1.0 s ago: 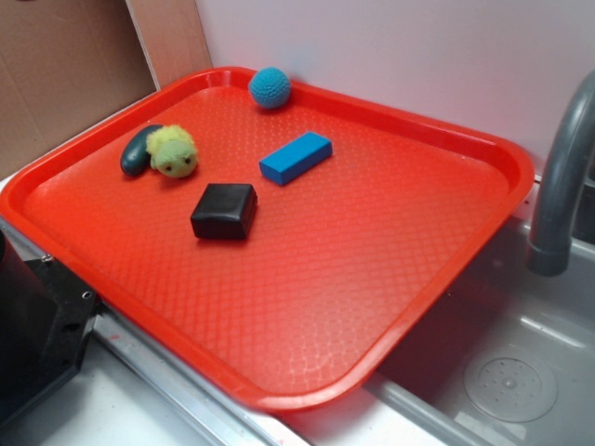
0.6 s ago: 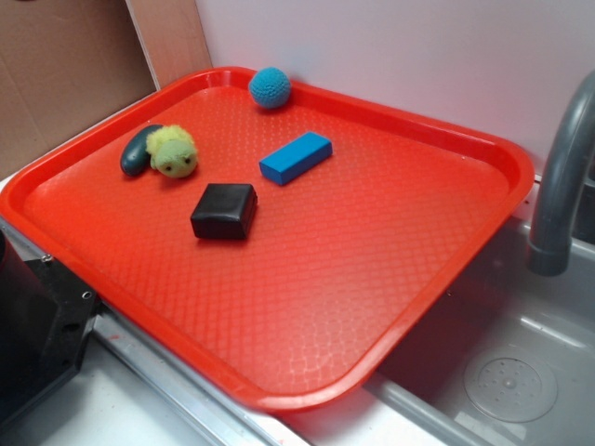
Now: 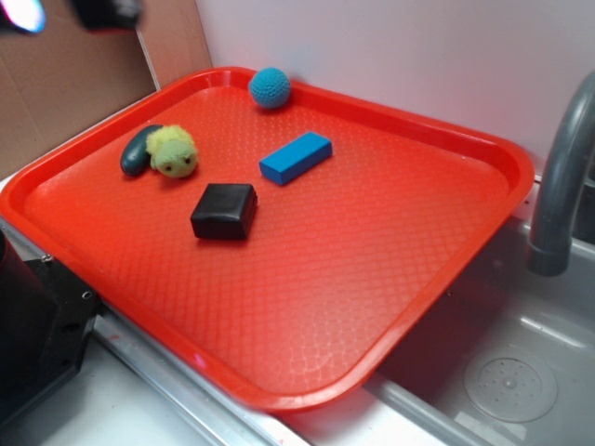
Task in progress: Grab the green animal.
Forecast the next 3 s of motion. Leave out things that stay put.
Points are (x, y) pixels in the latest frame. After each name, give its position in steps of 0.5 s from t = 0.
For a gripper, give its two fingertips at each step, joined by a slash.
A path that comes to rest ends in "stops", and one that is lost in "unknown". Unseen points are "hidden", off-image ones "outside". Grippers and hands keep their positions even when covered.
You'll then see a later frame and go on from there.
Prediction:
green plush animal: (172, 151) (172, 151) (172, 151) (172, 149) (165, 148) (170, 140) (174, 120)
robot's right gripper: (31, 38)/(113, 35) (128, 113)/(202, 87) (123, 161)/(189, 133) (141, 173)/(201, 143) (154, 177)/(203, 150) (160, 178)/(201, 159) (171, 141)/(219, 144)

